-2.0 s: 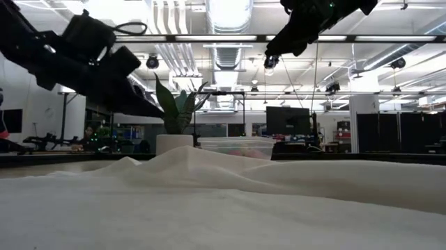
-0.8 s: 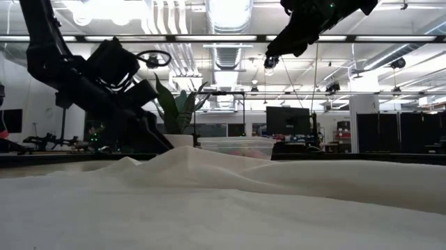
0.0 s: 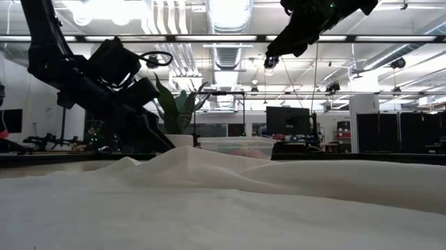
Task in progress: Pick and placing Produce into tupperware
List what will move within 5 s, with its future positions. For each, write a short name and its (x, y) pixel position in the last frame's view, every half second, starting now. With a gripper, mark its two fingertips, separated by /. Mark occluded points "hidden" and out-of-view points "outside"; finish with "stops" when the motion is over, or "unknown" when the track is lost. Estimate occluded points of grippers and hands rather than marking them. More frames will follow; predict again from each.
pink toy fruit: hidden hidden hidden hidden hidden hidden hidden (213, 102) (220, 112) (227, 121) (232, 126)
robot's left gripper: (176, 152)/(171, 154) (179, 151)/(175, 153) (183, 162)/(180, 165) (183, 164)/(179, 166) (181, 166)/(178, 168) (180, 167)/(178, 168) (195, 118)/(194, 117) (229, 109)/(228, 108) (237, 131)/(237, 131) stops
robot's right gripper: (268, 51)/(267, 55) (269, 51)/(267, 55) (271, 54)/(269, 58) (271, 54)/(269, 58) (271, 54)/(269, 58) (271, 55)/(270, 59) (272, 56)/(270, 59) (273, 57)/(271, 61) stops

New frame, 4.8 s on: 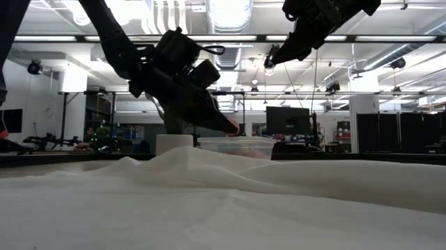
pink toy fruit: (231, 126) (233, 125) (233, 125) (238, 144) (240, 152) stops
robot's left gripper: (238, 132)/(237, 132) (240, 130)/(239, 130) (240, 129)/(239, 129) (241, 128)/(239, 127) (233, 97)/(233, 96) (213, 101)/(215, 100) (212, 118)/(213, 119) (210, 130)/(209, 133) (212, 135)/(210, 138) (212, 139)/(210, 143) (215, 144)/(213, 150)
robot's right gripper: (275, 59)/(273, 63) (275, 59)/(273, 63) (275, 59)/(273, 63) (275, 59)/(273, 63) (277, 61)/(275, 65) (278, 62)/(276, 65) (281, 65)/(278, 69) (281, 66)/(278, 69) stops

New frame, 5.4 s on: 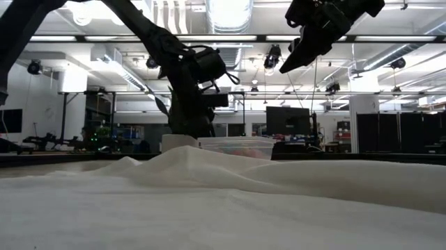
red strawberry: hidden hidden hidden hidden hidden hidden hidden (201, 131) (222, 107) (230, 121) (237, 132)
robot's left gripper: (213, 146)/(212, 152) (215, 153)/(213, 159) (214, 155)/(212, 159) (212, 157)/(212, 158) (211, 157)/(211, 157) (208, 157)/(208, 157) (205, 149)/(205, 149) (209, 131)/(209, 131) (236, 92)/(236, 92) (247, 109)/(247, 109) (250, 123)/(250, 123)

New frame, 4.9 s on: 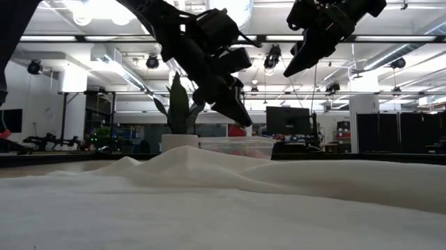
pink toy fruit: (240, 152) (244, 152) (253, 154) (257, 154) stops
red strawberry: (237, 132) (238, 142) (237, 151) stops
robot's left gripper: (249, 123)/(249, 123) (251, 121)/(251, 121) (255, 115)/(253, 116) outside outside outside outside outside outside (118, 1)/outside (107, 5)/(107, 5)
robot's right gripper: (288, 72)/(285, 75) (289, 73)/(286, 76) (287, 71)/(284, 74) outside outside outside outside/(363, 4) (353, 36)/(347, 43) (345, 68)/(341, 72) (344, 68)/(342, 70) (343, 69)/(343, 69)

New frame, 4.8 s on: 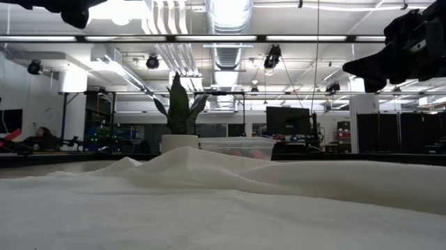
robot's left gripper: (112, 8)/(111, 6) (108, 25)/(108, 25) (108, 54)/(108, 54) (109, 71)/(109, 71) stops

